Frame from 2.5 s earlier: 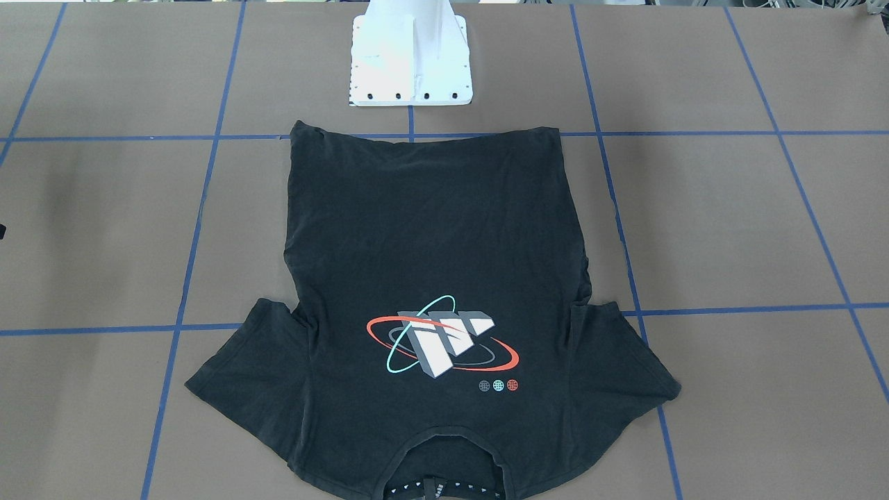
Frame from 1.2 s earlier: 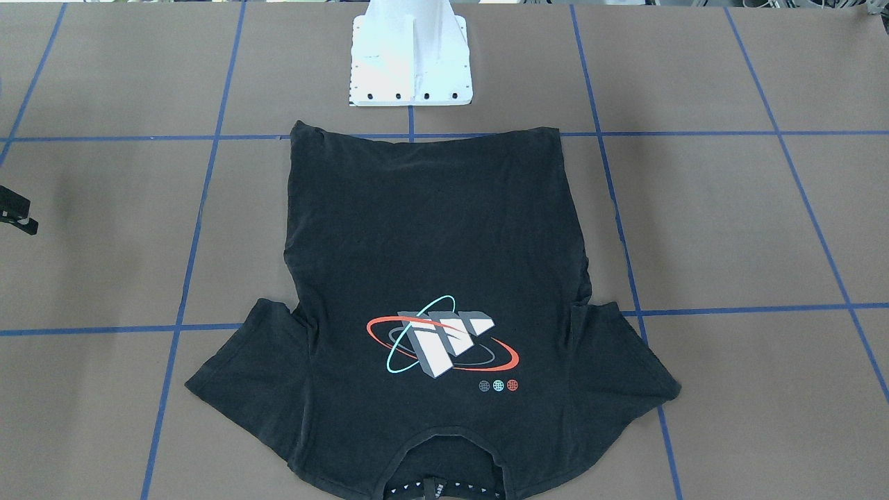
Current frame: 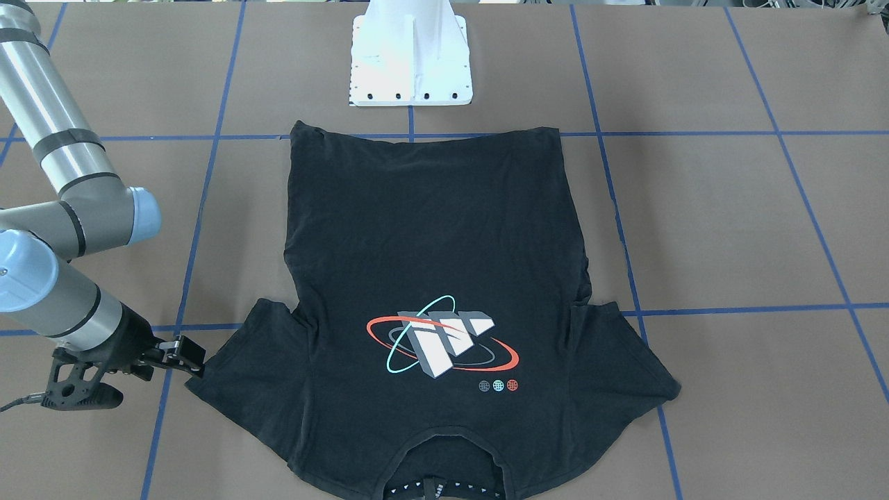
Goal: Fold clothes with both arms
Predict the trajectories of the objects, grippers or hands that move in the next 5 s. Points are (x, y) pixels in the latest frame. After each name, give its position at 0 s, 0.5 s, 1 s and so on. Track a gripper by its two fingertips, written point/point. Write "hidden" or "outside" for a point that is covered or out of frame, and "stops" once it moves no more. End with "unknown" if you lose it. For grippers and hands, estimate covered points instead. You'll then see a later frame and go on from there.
robot's left gripper: outside outside outside outside outside outside outside outside (866, 272)/(812, 249) (767, 362)/(719, 337) (703, 369)/(664, 354)
robot's right gripper: (201, 373)/(153, 376) (211, 380)/(168, 383) (201, 384)/(180, 385) (190, 389)/(190, 389) (223, 376)/(223, 376) (334, 355)/(334, 355) (373, 364)/(373, 364) (385, 374)/(378, 374) (409, 359)/(364, 357) (351, 307)/(303, 310) (336, 296)/(290, 299)

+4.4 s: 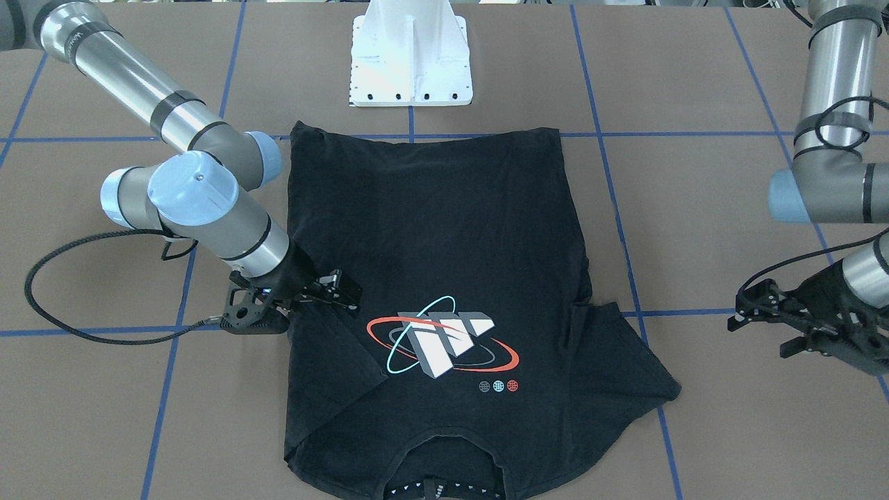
robot's left gripper: (777, 353)/(728, 328) (709, 370)/(667, 354) (698, 376)/(664, 366) (694, 387)/(666, 380) (688, 392)/(665, 385) (684, 392)/(665, 386) (672, 390)/(672, 390) (614, 367)/(614, 367) (532, 374)/(532, 374) (526, 391)/(515, 391) (548, 334)/(501, 328)
robot's right gripper: (358, 313)/(310, 316) (337, 296)/(290, 299) (333, 297)/(286, 300) (310, 289)/(265, 291) (301, 288)/(256, 290) (301, 288)/(255, 290) (299, 289)/(254, 291) (299, 290)/(253, 292) (296, 292)/(251, 293) (294, 292)/(249, 293) (309, 275)/(268, 269)

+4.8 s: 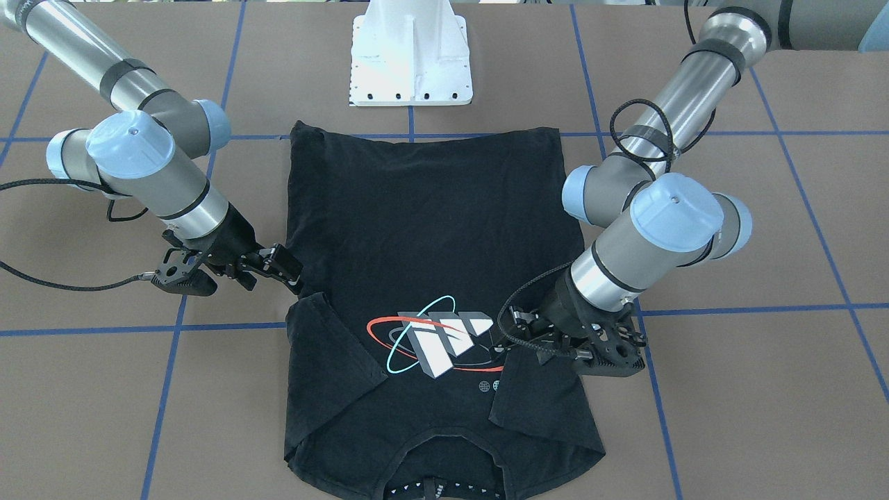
robot's left gripper: (534, 360)/(495, 357) (567, 301)/(523, 292) (571, 296)/(527, 286) (571, 296)/(527, 286) (572, 296)/(528, 286) (576, 295)/(532, 286) (578, 295)/(534, 286) (579, 296)/(535, 286) (581, 295)/(537, 286) (581, 295)/(537, 286) (598, 268)/(557, 258)
robot's right gripper: (299, 290)/(256, 287) (313, 216)/(277, 208) (308, 156)/(278, 146) (312, 139)/(284, 130) (310, 135)/(284, 126) (307, 134)/(286, 127) (308, 132)/(286, 125) (308, 132)/(287, 125) (306, 133)/(291, 128) (297, 131)/(297, 131) (288, 123)/(288, 123)

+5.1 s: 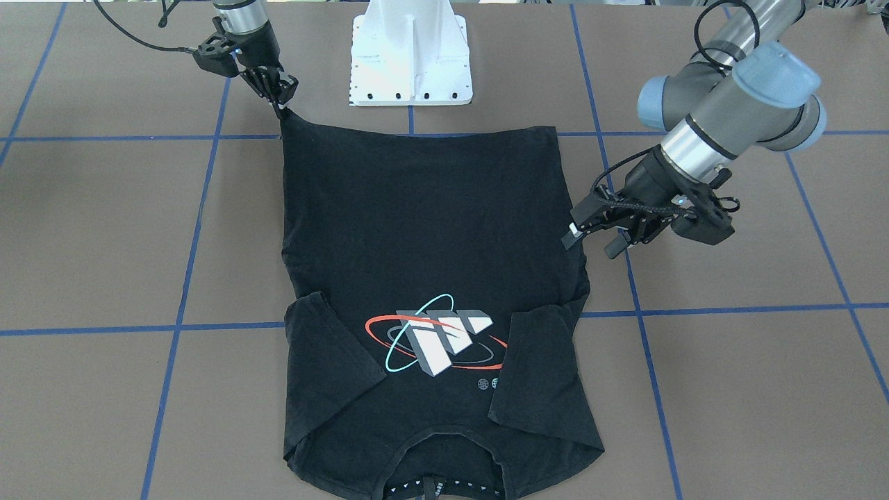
black printed T-shirt: (433, 308) (425, 298) (417, 287) (417, 287) (417, 287) (417, 287) (417, 287) (417, 287) (417, 287) (417, 287) (417, 272)
robot's left gripper: (604, 254)/(565, 246) (591, 171)/(559, 166) (562, 133)/(533, 132) (554, 127)/(527, 126) (547, 125)/(525, 124) (544, 126)/(529, 126) (548, 124)/(527, 124) (543, 122)/(528, 122) (541, 120)/(527, 120) (536, 122)/(535, 122) (541, 111)/(540, 111)
robot's right gripper: (285, 120)/(284, 120) (280, 104)/(280, 104) (278, 95)/(277, 95) stops

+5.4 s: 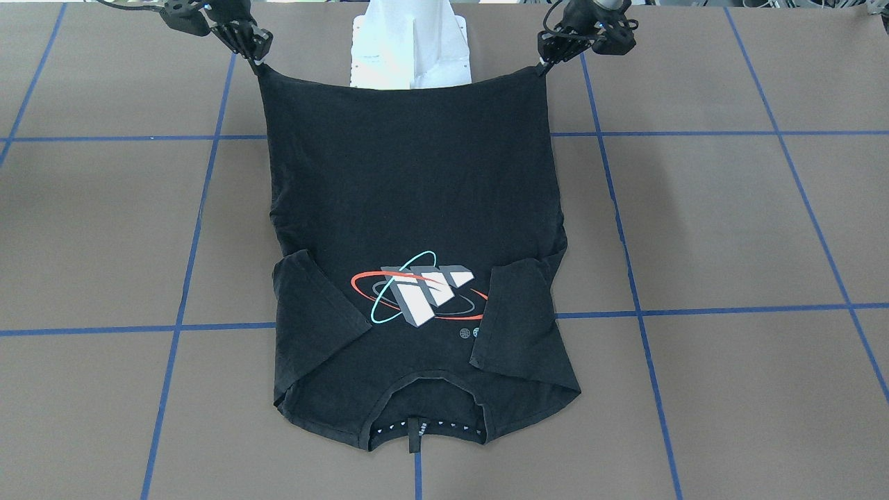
black printed T-shirt: (418, 258) (419, 245) (421, 267) (424, 288) (425, 299) (426, 309) (427, 314) stops
robot's left gripper: (537, 76)/(537, 76) (523, 53)/(522, 53) (549, 88)/(549, 88) (576, 168)/(576, 168) (581, 253)/(580, 253) (595, 294)/(595, 294) (604, 325)/(604, 325) (606, 334)/(604, 335) (627, 337)/(607, 344) (629, 335)/(609, 341) (626, 327)/(606, 332)
robot's right gripper: (263, 77)/(263, 77) (258, 54)/(257, 54) (252, 96)/(251, 95) (246, 184)/(245, 184) (237, 268)/(237, 268) (251, 338)/(251, 338) (252, 371)/(251, 371) (257, 379)/(256, 378) (278, 374)/(252, 354) (282, 268)/(253, 252) (294, 236)/(265, 222)

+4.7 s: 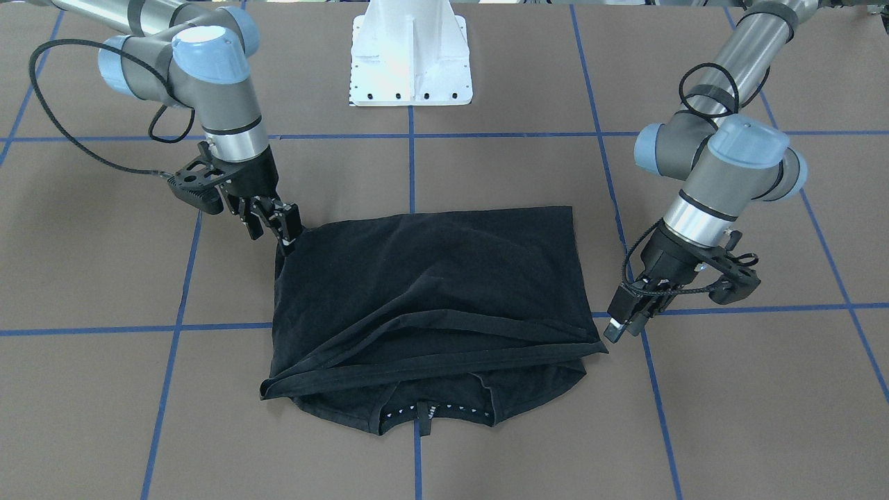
robot's left gripper: (628, 332)/(607, 337) (627, 324)/(607, 329) (632, 320)/(612, 324) (634, 320)/(614, 324) (636, 322)/(617, 326) (642, 320)/(622, 324) (637, 309)/(618, 312) (634, 305)/(614, 308) (637, 306)/(617, 310) (643, 309)/(623, 312) (645, 309)/(625, 313)
robot's right gripper: (293, 246)/(264, 233) (296, 232)/(269, 218) (301, 227)/(278, 215) (292, 224)/(288, 222) (287, 221)/(286, 221) (269, 206)/(269, 206) (273, 144)/(273, 144) (273, 131)/(270, 129) (287, 184)/(270, 170) (286, 221)/(265, 198) (285, 235)/(266, 212)

